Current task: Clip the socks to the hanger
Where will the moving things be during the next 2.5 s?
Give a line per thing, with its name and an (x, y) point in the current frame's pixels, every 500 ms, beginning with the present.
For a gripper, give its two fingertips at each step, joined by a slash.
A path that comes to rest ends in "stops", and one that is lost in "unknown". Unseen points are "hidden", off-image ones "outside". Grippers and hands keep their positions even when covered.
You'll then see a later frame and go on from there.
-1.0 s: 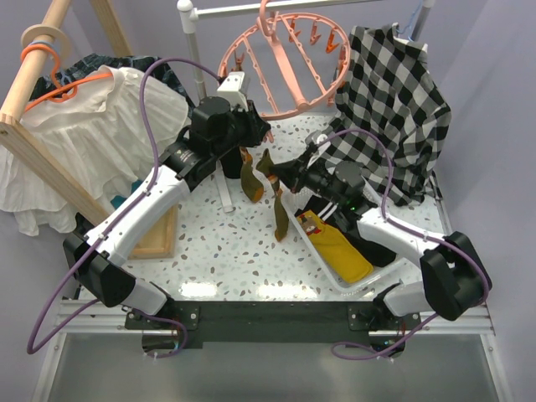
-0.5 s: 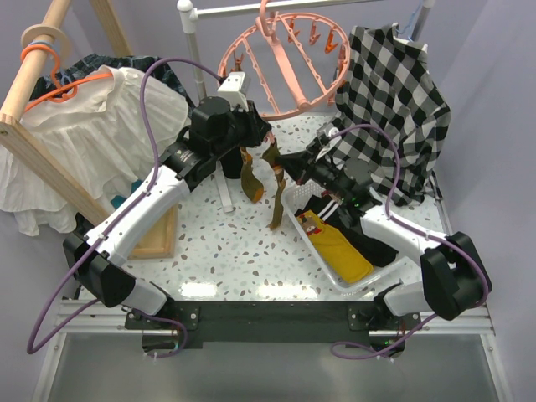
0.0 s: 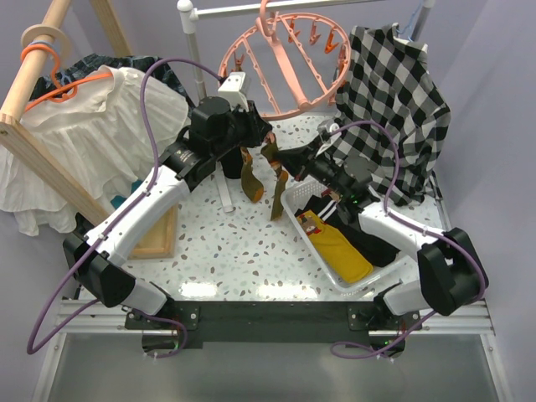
olive striped sock: (276, 178) (276, 177) (274, 173) (279, 160) (288, 157) (291, 155)
olive striped sock: (250, 173) (256, 172) (260, 171) (261, 166) (266, 165) (269, 164)
black sock with pale stripes: (231, 146) (235, 148) (239, 156) (237, 151) (244, 155) (246, 157)
robot's left gripper: (266, 125)/(270, 126) (266, 125)/(270, 126) (248, 122)/(276, 127) (182, 126)/(219, 135) (136, 171)/(175, 176) (120, 196)/(157, 192)
robot's right gripper: (275, 152)/(275, 152) (274, 147)/(274, 147) (269, 149)/(281, 139) (313, 137)/(345, 119) (392, 172)/(435, 169) (398, 203)/(438, 205)

